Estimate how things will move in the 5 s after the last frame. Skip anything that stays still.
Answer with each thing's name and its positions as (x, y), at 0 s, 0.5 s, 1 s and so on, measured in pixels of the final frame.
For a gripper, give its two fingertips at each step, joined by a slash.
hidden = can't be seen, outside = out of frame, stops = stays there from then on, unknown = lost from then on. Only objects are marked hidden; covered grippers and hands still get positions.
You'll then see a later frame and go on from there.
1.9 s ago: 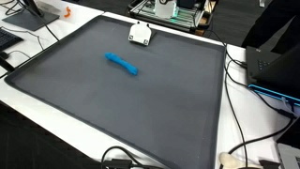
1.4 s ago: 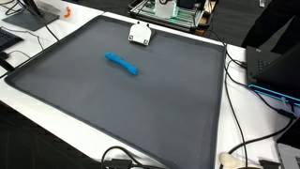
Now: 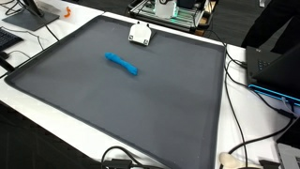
white dough scraper: (140, 34) (140, 34) (140, 34) (140, 34) (140, 34) (139, 34) (139, 34) (139, 34) (138, 33) (140, 29) (141, 23)
gripper: outside (144, 3)/(142, 9) (144, 15)/(141, 22) (145, 23)/(141, 31) (146, 26)/(141, 33) (146, 28)/(142, 34) (144, 30)/(140, 35) (143, 33)/(141, 35) (141, 33)/(140, 34) (141, 31)/(140, 32) (144, 24)/(144, 25)

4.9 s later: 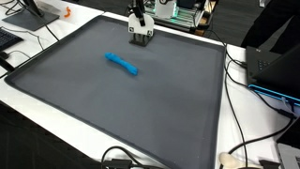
white dough scraper: (141, 25) (142, 13) (136, 20) (131, 28) (127, 34) (130, 38) (132, 48) (132, 56) (130, 62) (128, 65) (128, 67)
gripper: (144, 25)/(143, 26) (144, 14)/(144, 15) (141, 22)/(142, 23) (130, 30)/(132, 31) (129, 30)/(130, 31) (131, 34)/(133, 35) (135, 44)/(137, 45) (134, 53)/(136, 53) (131, 57)/(133, 58) (130, 60)/(131, 61) (130, 62)/(132, 62)

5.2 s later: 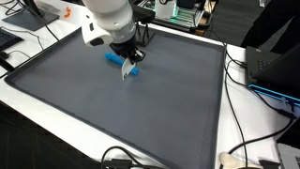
white dough scraper: (128, 68) (129, 68) (129, 69) (130, 69) (131, 68) (132, 66) (133, 65) (134, 62) (134, 58) (132, 55) (126, 53)
gripper: (130, 62)/(132, 63) (130, 63)/(132, 64) (131, 64)/(133, 64) (132, 63)/(133, 64) (132, 62)/(134, 63) (134, 60)/(136, 60) (135, 58)/(137, 59) (135, 55)/(137, 56) (135, 52)/(136, 53) (133, 49)/(135, 49) (127, 47)/(129, 47)

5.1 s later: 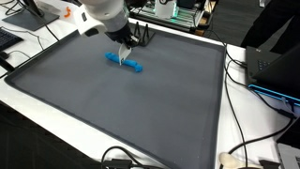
white dough scraper: (125, 52) (125, 55) (125, 58) (125, 61) (126, 62) (127, 62) (128, 61) (129, 60) (130, 58) (128, 57) (125, 54)
gripper: (126, 46)/(128, 47) (127, 49)/(128, 50) (127, 53)/(128, 53) (127, 54)/(128, 55) (128, 56)/(130, 56) (129, 56)/(130, 56) (129, 55)/(131, 56) (131, 53)/(132, 53) (131, 52)/(132, 53) (129, 52)/(131, 52) (127, 47)/(128, 48)

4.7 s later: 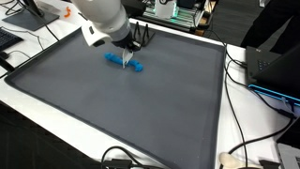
white dough scraper: (127, 56) (124, 53) (121, 52) (120, 54) (118, 57) (118, 58) (118, 59) (118, 60) (120, 59) stops
gripper: (129, 50)/(130, 51) (125, 47)/(127, 47) (123, 47)/(124, 47) (122, 49)/(124, 49) (120, 51)/(122, 51) (120, 52)/(121, 53) (120, 53)/(122, 54) (121, 54)/(122, 55) (121, 53)/(123, 54) (123, 52)/(124, 52) (123, 50)/(124, 51)

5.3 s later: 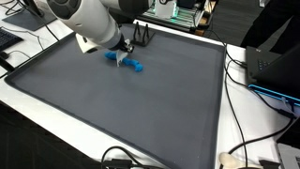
white dough scraper: (122, 56) (123, 55) (124, 54) (123, 55) (120, 57) (118, 53) (115, 50) (113, 49) (112, 49) (111, 51) (110, 53)
gripper: (123, 50)/(125, 50) (124, 48)/(126, 49) (126, 48)/(127, 49) (125, 49)/(126, 50) (122, 52)/(124, 52) (118, 49)/(120, 50) (116, 45)/(118, 46) (114, 44)/(116, 45) (113, 45)/(115, 46) (113, 48)/(115, 49) (112, 49)/(114, 50)

